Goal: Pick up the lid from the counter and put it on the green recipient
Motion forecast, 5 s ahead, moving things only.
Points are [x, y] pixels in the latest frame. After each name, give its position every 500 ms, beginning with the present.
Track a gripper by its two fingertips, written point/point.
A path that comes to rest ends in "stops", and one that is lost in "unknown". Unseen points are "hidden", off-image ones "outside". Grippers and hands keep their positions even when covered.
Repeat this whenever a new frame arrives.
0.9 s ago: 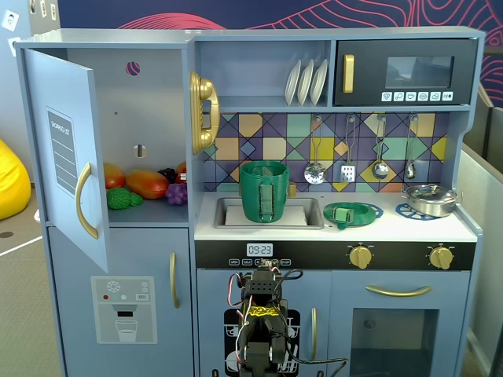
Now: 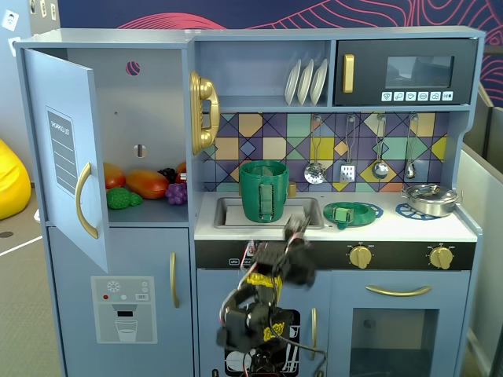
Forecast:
green lid: [350, 214] [350, 214] [350, 214] [350, 214] [350, 214] [350, 209] [345, 198] [316, 177] [288, 156] [275, 160] [265, 164]
black robot gripper: [299, 243]/[307, 244] [319, 211]/[338, 215] [329, 216]/[349, 220] [334, 215]/[355, 218] [335, 212]/[353, 216] [335, 208]/[351, 210] [330, 198]/[345, 200] [303, 176]/[319, 178] [277, 155]/[293, 156] [266, 160]/[283, 160] [258, 164]/[274, 164]

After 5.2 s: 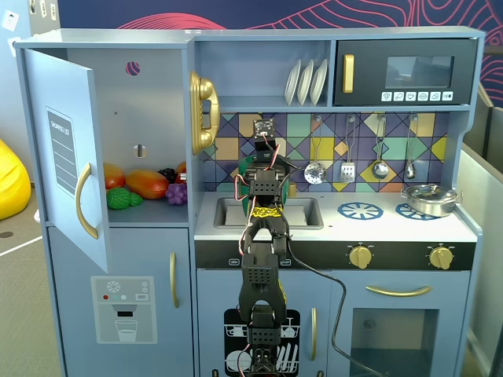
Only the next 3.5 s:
black robot gripper: [258, 166]/[274, 166] [258, 167]/[274, 166] [258, 169]/[276, 168] [250, 164]/[283, 163] [253, 196]/[281, 196] [256, 228]/[279, 228] [262, 265]/[270, 265] [262, 273]/[269, 273]

